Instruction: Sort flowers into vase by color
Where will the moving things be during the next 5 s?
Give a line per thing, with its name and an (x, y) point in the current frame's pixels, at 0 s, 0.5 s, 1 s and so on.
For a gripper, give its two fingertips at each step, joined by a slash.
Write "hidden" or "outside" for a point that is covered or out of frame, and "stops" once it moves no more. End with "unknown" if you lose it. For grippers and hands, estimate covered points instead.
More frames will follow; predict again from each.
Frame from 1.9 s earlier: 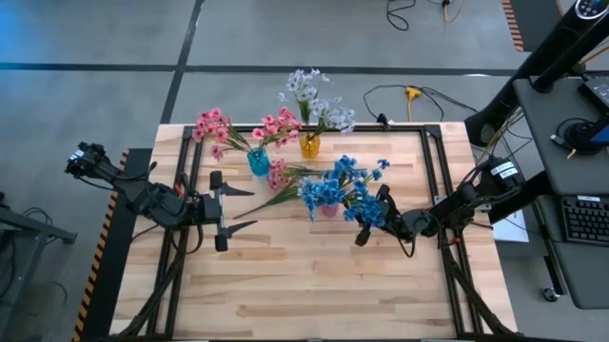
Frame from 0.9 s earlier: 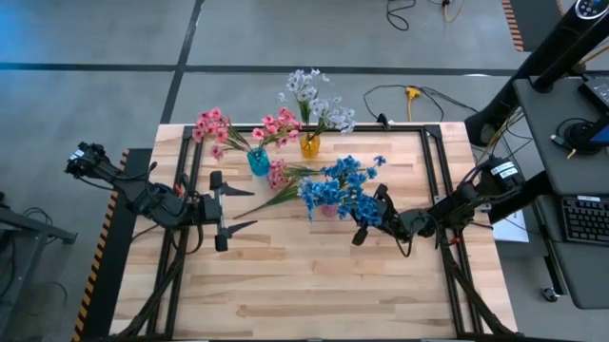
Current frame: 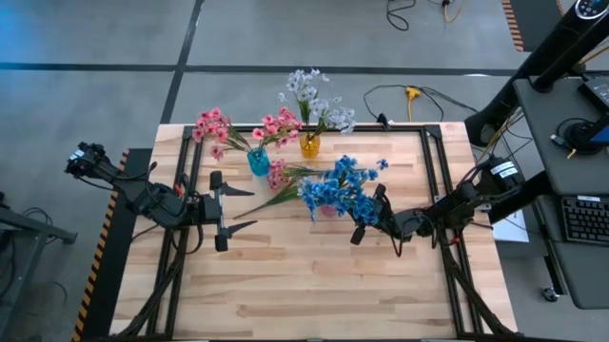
robot's left gripper: (255, 195)/(257, 220) (255, 195)/(257, 220) (255, 196)/(257, 220) (261, 203)/(264, 227) (261, 219)/(262, 240) (262, 214)/(266, 232) (260, 208)/(265, 223) (257, 202)/(263, 217) (253, 201)/(258, 212) stops
robot's right gripper: (340, 202)/(342, 199) (340, 204)/(342, 199) (338, 210)/(344, 198) (342, 214)/(349, 200) (352, 218)/(358, 205) stops

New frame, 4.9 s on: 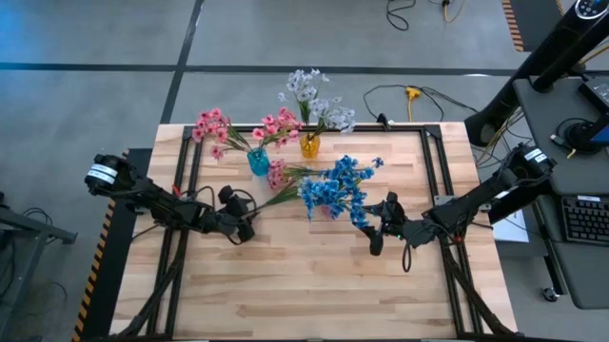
white flower bunch: (289, 194) (289, 194) (289, 194) (291, 194) (291, 195) (288, 196) (286, 195) (283, 193) (278, 187) (276, 177) (281, 174)
pink flower bunch: (290, 175) (290, 175) (290, 175) (290, 175) (290, 176) (288, 178) (285, 181) (282, 183) (276, 187) (272, 191) (272, 192)
robot's left gripper: (253, 201)/(259, 212) (257, 199)/(262, 209) (262, 201)/(267, 212) (265, 204)/(267, 208) (266, 207)/(266, 207) (263, 209)/(263, 209) (259, 208)/(259, 208) (254, 203)/(254, 203) (252, 192)/(252, 192) (247, 187)/(247, 187) (245, 182)/(245, 182)

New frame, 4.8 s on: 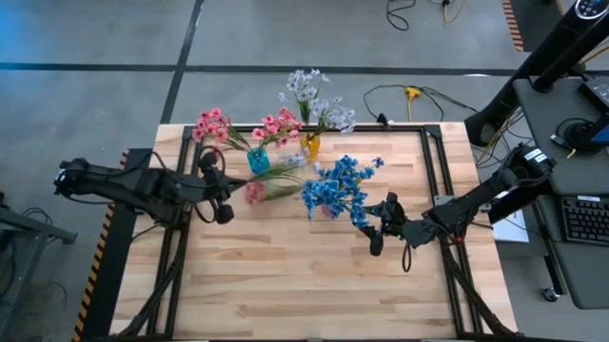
white flower bunch: (280, 169) (284, 180) (288, 192) (282, 179) (274, 164) (265, 220) (277, 234) (313, 263) (332, 258) (344, 251) (344, 257)
robot's left gripper: (246, 182)/(246, 182) (243, 185)/(243, 185) (244, 202)/(244, 202) (240, 195)/(240, 195) (232, 186)/(232, 186) (229, 218)/(229, 218) (249, 232)/(249, 232) (277, 251)/(277, 251) (295, 252)/(295, 252) (304, 246)/(304, 246) (304, 245)/(305, 247)
robot's right gripper: (352, 222)/(358, 209) (352, 222)/(358, 209) (355, 230)/(359, 218) (354, 237)/(357, 224) (354, 252)/(354, 238) (358, 272)/(355, 254) (350, 275)/(348, 253) (318, 268)/(321, 246) (307, 270)/(307, 246) (304, 259)/(304, 240) (304, 251)/(304, 248)

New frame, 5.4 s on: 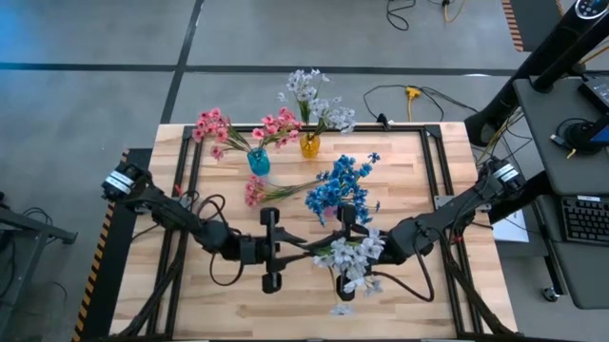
white flower bunch: (344, 259) (353, 246) (356, 203) (347, 157) (338, 110) (336, 91) (341, 90) (320, 93) (310, 96) (308, 94) (306, 91)
robot's left gripper: (307, 243)/(307, 254) (299, 214)/(305, 234) (274, 210)/(278, 232) (260, 196)/(265, 217) (259, 198)/(263, 218) (260, 196)/(265, 217) (270, 187)/(273, 206) (261, 170)/(266, 189) (243, 164)/(248, 183) (236, 159)/(242, 178) (233, 156)/(240, 174)
robot's right gripper: (304, 250)/(304, 248) (313, 241)/(313, 239) (317, 203)/(317, 201) (322, 115)/(323, 113) (317, 97)/(318, 95) (314, 101)/(315, 99) (322, 98)/(322, 96) (304, 109)/(304, 107) (300, 111)/(300, 110) (300, 106)/(300, 105) (300, 103)/(300, 101)

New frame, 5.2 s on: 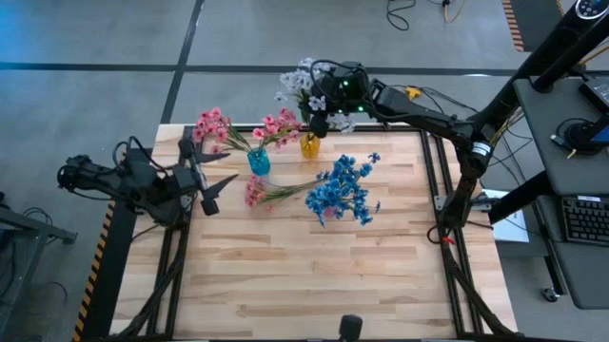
white flower bunch: (305, 90) (306, 96) (307, 100) (305, 101) (305, 102) (305, 101) (305, 100) (304, 100) (304, 100) (305, 101) (305, 108)
robot's right gripper: (299, 106)/(300, 105) (295, 114)/(295, 113) (298, 115)/(298, 114) stops

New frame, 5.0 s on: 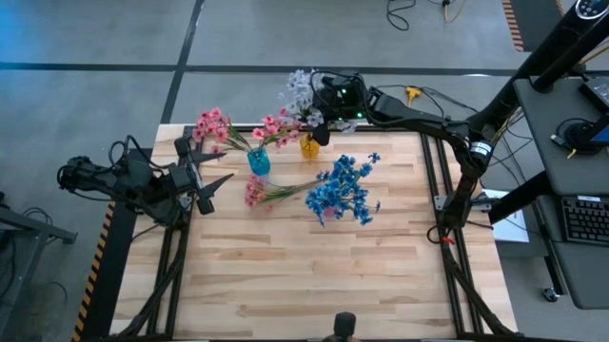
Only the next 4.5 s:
robot's right gripper: (299, 119)/(300, 111) (299, 120)/(302, 108) (302, 122)/(306, 105) (305, 118)/(310, 99) (307, 115)/(311, 98) (306, 112)/(309, 101) (307, 109)/(308, 103) stops

